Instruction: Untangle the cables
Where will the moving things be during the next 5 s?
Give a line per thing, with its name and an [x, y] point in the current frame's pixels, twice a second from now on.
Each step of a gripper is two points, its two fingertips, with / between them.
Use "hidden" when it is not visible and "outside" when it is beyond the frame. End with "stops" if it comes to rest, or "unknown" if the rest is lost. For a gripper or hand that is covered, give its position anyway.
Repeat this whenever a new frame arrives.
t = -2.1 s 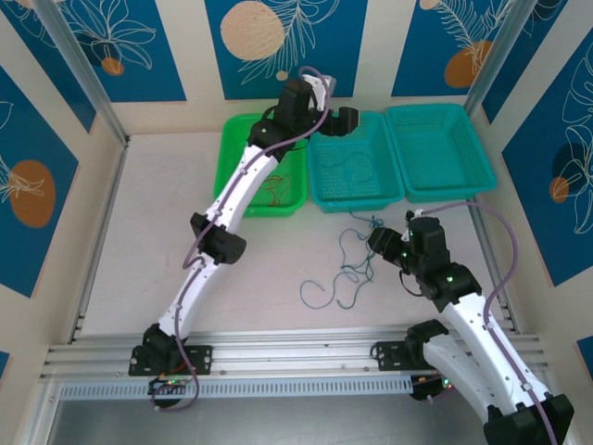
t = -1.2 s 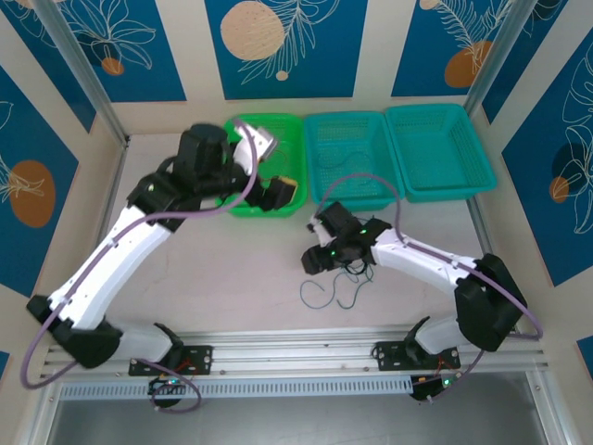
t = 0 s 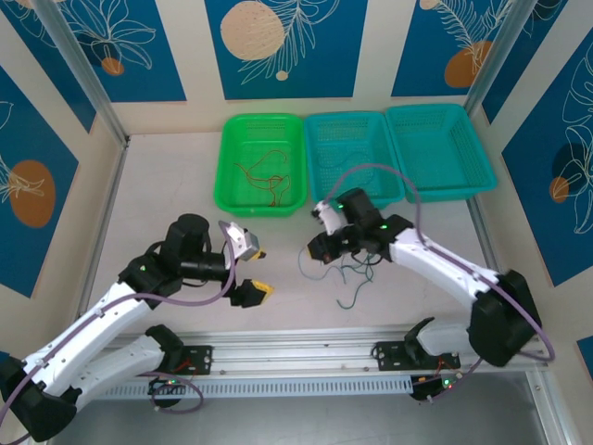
light blue cable: [332, 262] [339, 219] [356, 159] [380, 85] [380, 67] [373, 80] [359, 164] [347, 176] stops
robot's left gripper: [265, 256]/[273, 289] [279, 233]/[289, 266] [282, 238]/[294, 271] [282, 238]/[294, 272] [281, 238]/[293, 271] [278, 239]/[291, 272] [276, 236]/[291, 268] [262, 226]/[284, 253] [265, 225]/[289, 250] stops
robot's right gripper: [307, 252]/[308, 252] [329, 185]/[330, 185] [361, 104]/[362, 104] [394, 39]/[394, 39] outside [390, 14]/[390, 15] [343, 124]/[344, 125] [348, 138]/[366, 151] [372, 191]/[389, 203] [352, 228]/[371, 229] [360, 226]/[377, 221]

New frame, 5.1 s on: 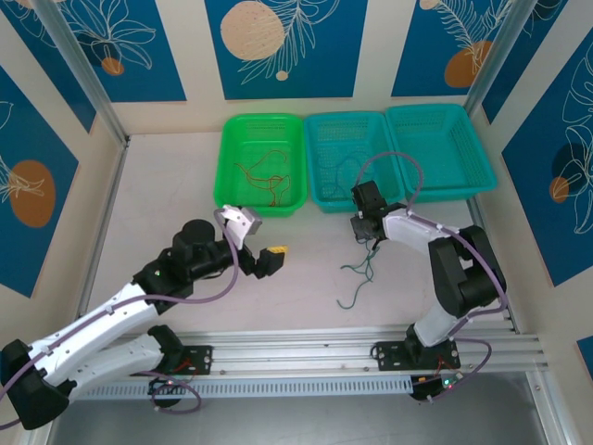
dark blue cable: [368, 229] [362, 229] [353, 231] [357, 215] [361, 174] [349, 174] stops
green cable: [365, 250] [365, 250] [358, 251] [357, 249] [357, 248] [357, 248] [357, 248] [357, 248] [349, 237] [369, 212] [407, 177]
robot's left gripper: [262, 222]/[286, 247] [262, 223]/[286, 248] [266, 229]/[288, 256] [275, 238]/[293, 266] [268, 228]/[292, 249] [261, 225]/[286, 243] [281, 232]/[303, 253] [284, 232]/[304, 254] [283, 242]/[300, 268] [290, 246]/[302, 276] [297, 223]/[315, 248]
robot's right gripper: [362, 227]/[376, 223] [367, 224]/[370, 222] [357, 227]/[357, 227] [360, 214]/[361, 213] [368, 158]/[369, 158] [353, 152]/[370, 156] [353, 219]/[371, 223] [345, 265]/[363, 267] [352, 260]/[352, 260] [362, 218]/[363, 218] [404, 176]/[404, 176]

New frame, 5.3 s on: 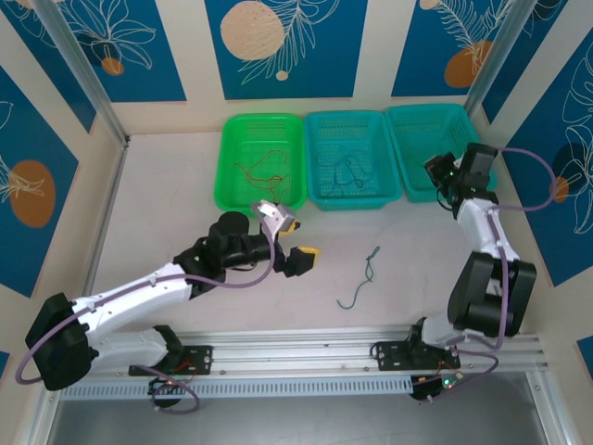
green cable with hooked end: [363, 279] [363, 279] [363, 279] [363, 279] [363, 279] [366, 266] [386, 217] [405, 192] [423, 183] [440, 173] [444, 172]
robot's left gripper: [301, 226]/[319, 251] [300, 227]/[319, 252] [310, 232]/[328, 258] [314, 241]/[329, 267] [313, 245]/[327, 271] [318, 253]/[328, 280] [316, 245]/[330, 271] [297, 231]/[317, 256] [263, 231]/[291, 252] [176, 217]/[214, 219] [152, 227]/[187, 224]
robot's right gripper: [430, 163]/[430, 163] [416, 147]/[423, 158] [380, 191]/[390, 199] [356, 261]/[371, 269] [361, 280]/[369, 283] [370, 268]/[370, 268] [380, 219]/[381, 219] [428, 161]/[429, 162] [427, 140]/[437, 152] [387, 188]/[405, 194] [389, 215]/[416, 219]

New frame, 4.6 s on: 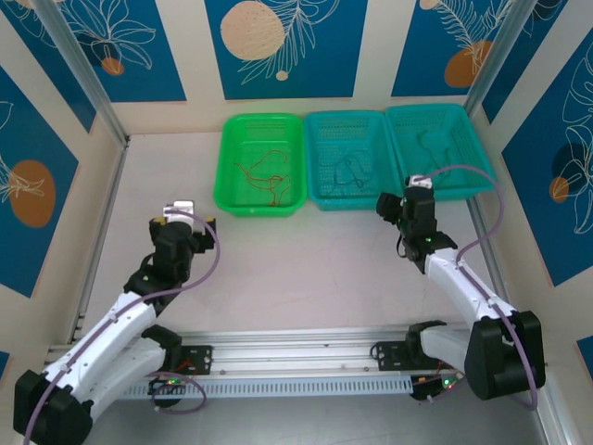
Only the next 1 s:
robot's left gripper: [167, 218]/[205, 218] [156, 227]/[191, 224] [176, 217]/[208, 219]
robot's right gripper: [386, 196]/[406, 201] [388, 215]/[419, 220] [380, 208]/[410, 210]

